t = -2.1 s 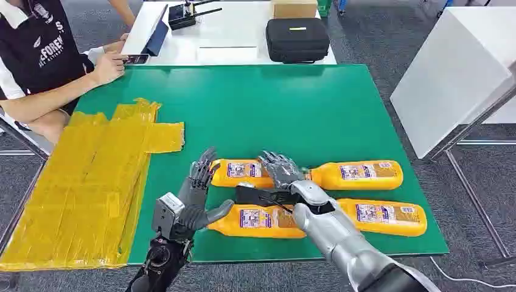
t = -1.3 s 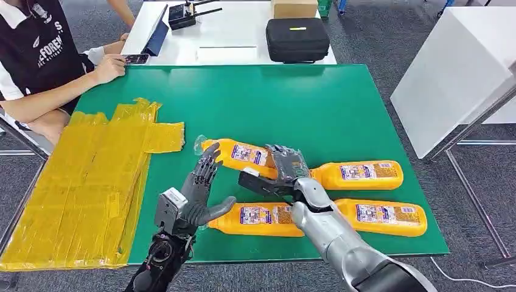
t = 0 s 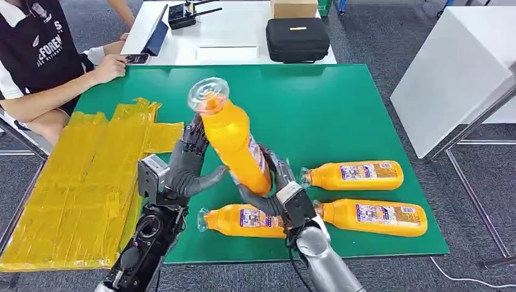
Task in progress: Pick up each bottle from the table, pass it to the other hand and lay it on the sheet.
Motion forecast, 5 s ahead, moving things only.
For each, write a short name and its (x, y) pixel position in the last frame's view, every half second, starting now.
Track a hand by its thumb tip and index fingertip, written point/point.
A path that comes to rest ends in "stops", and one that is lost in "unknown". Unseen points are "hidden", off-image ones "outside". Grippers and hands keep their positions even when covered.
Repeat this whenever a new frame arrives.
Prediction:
orange detergent bottle: (235, 140) (237, 144) (226, 155) (223, 160) (224, 160) (213, 156) (155, 135) (109, 118) (109, 117) stops
left robot hand: (225, 169)/(202, 115) (231, 173)/(213, 110) (237, 178)/(218, 117) (241, 178)/(229, 116) (242, 176)/(235, 129) (232, 171)/(225, 125) (181, 147)/(167, 103) (142, 129)/(122, 86) (146, 136)/(125, 94) (150, 143)/(129, 102) (158, 149)/(136, 106)
right robot hand: (240, 186)/(258, 145) (229, 191)/(256, 152) (226, 198)/(247, 158) (227, 202)/(245, 160) (228, 202)/(246, 160) (231, 203)/(247, 160) (242, 208)/(255, 159) (252, 214)/(261, 161) (257, 221)/(261, 174) (261, 228)/(262, 188) (265, 232)/(264, 197)
person's hand: (118, 55)/(127, 59) (118, 55)/(127, 59) (118, 55)/(127, 59) (118, 55)/(127, 59) (118, 54)/(127, 59) (118, 54)/(127, 59) (117, 56)/(127, 60) (116, 56)/(126, 60) (114, 56)/(124, 60) (112, 55)/(122, 59) (108, 61)/(119, 66)

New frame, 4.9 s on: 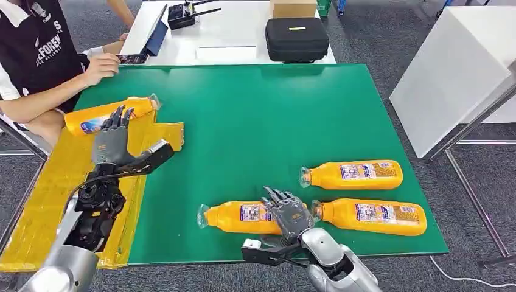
orange detergent bottle: (110, 116) (110, 102) (114, 53) (130, 53) (139, 53) stops
orange detergent bottle: (255, 218) (258, 207) (295, 150) (304, 144) (255, 156) (230, 163) (217, 161) (212, 161) (210, 162) (192, 151) (145, 131)
left robot hand: (153, 149)/(131, 109) (179, 150)/(153, 93) (189, 180)/(181, 104) (206, 190)/(207, 118) (223, 188)/(220, 132) (228, 187)/(230, 126) (227, 189)/(232, 126) (228, 185)/(233, 128) (226, 179)/(227, 145) (209, 165)/(213, 135) (157, 153)/(139, 111)
right robot hand: (264, 234)/(263, 198) (266, 227)/(269, 193) (291, 179)/(318, 149) (295, 172)/(326, 145) (255, 185)/(276, 150) (236, 194)/(251, 155) (224, 196)/(238, 155) (220, 200)/(235, 156) (214, 209)/(233, 151) (236, 200)/(265, 144) (304, 186)/(323, 142)
person's hand: (110, 54)/(120, 59) (98, 86)/(115, 96) (108, 64)/(124, 68) (123, 68)/(140, 72) (121, 67)/(134, 71) (117, 61)/(129, 66) stops

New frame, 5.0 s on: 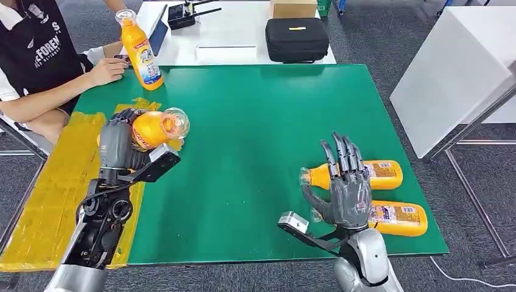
orange detergent bottle: (145, 131) (131, 142) (116, 160) (120, 157) (126, 159) (131, 161) (131, 162) stops
orange detergent bottle: (354, 175) (354, 175) (354, 175) (354, 175) (355, 176) (356, 177) (353, 177) (344, 179) (335, 177) (317, 146) (335, 121)
left robot hand: (157, 153)/(139, 111) (150, 157)/(136, 119) (138, 168)/(126, 136) (146, 170)/(128, 138) (160, 168)/(140, 133) (173, 164)/(152, 128) (183, 160)/(160, 119) (194, 160)/(173, 111) (192, 160)/(173, 108) (209, 182)/(199, 119) (241, 205)/(238, 134)
right robot hand: (304, 186)/(323, 142) (315, 182)/(324, 138) (344, 165)/(352, 117) (358, 162)/(360, 116) (366, 168)/(373, 129) (373, 177)/(383, 145) (369, 191)/(378, 161) (360, 193)/(369, 165) (352, 193)/(362, 163) (339, 173)/(352, 139) (319, 154)/(360, 132)

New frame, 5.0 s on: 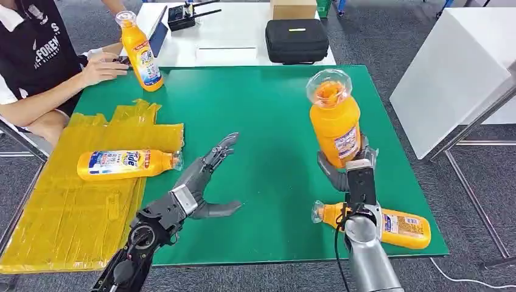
orange detergent bottle: (128, 164) (128, 164) (126, 157) (122, 143) (106, 99) (91, 62) (113, 48) (119, 44) (121, 44) stops
orange detergent bottle: (335, 121) (310, 119) (251, 137) (203, 151) (201, 152) (195, 149) (171, 129) (136, 139) (103, 166) (93, 169) (97, 165)
left robot hand: (241, 205)/(238, 134) (249, 207)/(251, 133) (238, 192)/(236, 120) (228, 179)/(224, 111) (226, 176)/(224, 122) (220, 171)/(211, 128) (195, 147)/(164, 112) (157, 153)/(135, 116) (132, 169)/(115, 142) (130, 183)/(113, 144) (142, 185)/(125, 148)
right robot hand: (319, 154)/(360, 132) (286, 156)/(325, 136) (243, 178)/(274, 149) (208, 197)/(234, 161) (208, 202)/(234, 165) (212, 200)/(236, 159) (226, 193)/(245, 137) (266, 186)/(281, 131) (321, 198)/(326, 147) (360, 211)/(366, 165) (378, 219)/(387, 178)
person's hand: (115, 55)/(128, 66) (97, 69)/(109, 77) (104, 103)/(104, 119) (106, 121)/(101, 144) (94, 82)/(106, 104) (112, 72)/(121, 81) (121, 64)/(133, 69) (121, 65)/(134, 68) (122, 63)/(134, 67) (121, 65)/(134, 69) (114, 66)/(126, 70)

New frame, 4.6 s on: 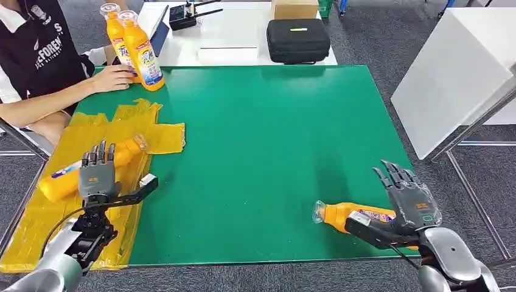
orange detergent bottle: (92, 168) (98, 164) (103, 161) (103, 162) (101, 162) (99, 147) (108, 116) (117, 85) (120, 76) (124, 71) (124, 68)
orange detergent bottle: (375, 224) (376, 225) (376, 225) (373, 221) (365, 208) (348, 200) (309, 184) (269, 167) (233, 174) (218, 179) (219, 178)
left robot hand: (131, 186)/(113, 144) (145, 185)/(128, 149) (159, 183)/(140, 151) (167, 178)/(144, 143) (174, 172)/(143, 128) (185, 172)/(146, 115) (207, 187)/(185, 124) (229, 201)/(224, 134) (233, 203)/(238, 133) (232, 200)/(236, 131) (236, 198)/(238, 133)
right robot hand: (367, 214)/(374, 169) (381, 220)/(391, 181) (390, 228)/(401, 193) (377, 235)/(387, 201) (364, 227)/(380, 198) (346, 221)/(366, 193) (304, 211)/(331, 180) (261, 201)/(295, 167) (232, 211)/(257, 169) (220, 218)/(244, 175) (218, 219)/(244, 177)
person's hand: (121, 65)/(134, 69) (113, 66)/(124, 70) (107, 66)/(116, 71) (107, 74)/(117, 80) (102, 104)/(110, 116) (94, 118)/(100, 128) (102, 105)/(114, 115) (110, 92)/(128, 103) (113, 89)/(132, 98) (115, 88)/(133, 96) (114, 88)/(126, 95)

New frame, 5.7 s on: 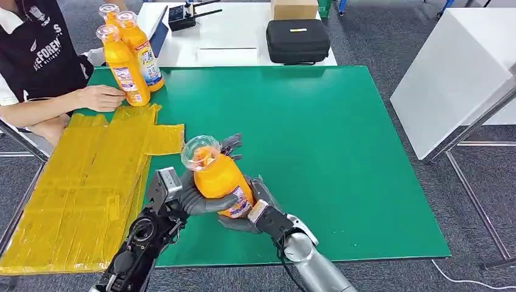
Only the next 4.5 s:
orange detergent bottle: (220, 178) (222, 177) (212, 169) (184, 158) (169, 153) (169, 157) (155, 169) (139, 176) (127, 175) (120, 175)
left robot hand: (237, 198)/(240, 136) (238, 195)/(241, 155) (226, 176)/(223, 144) (203, 163)/(195, 133) (185, 168)/(186, 131) (184, 173)/(191, 138) (179, 181)/(181, 151) (167, 184)/(165, 155) (156, 181)/(152, 151) (149, 179)/(144, 149)
right robot hand: (218, 219)/(245, 177) (221, 218)/(250, 177) (228, 216)/(245, 159) (247, 209)/(269, 148) (260, 202)/(290, 142) (264, 197)/(296, 139) (263, 197)/(294, 139) (261, 199)/(291, 141) (259, 201)/(288, 143) (257, 202)/(286, 144)

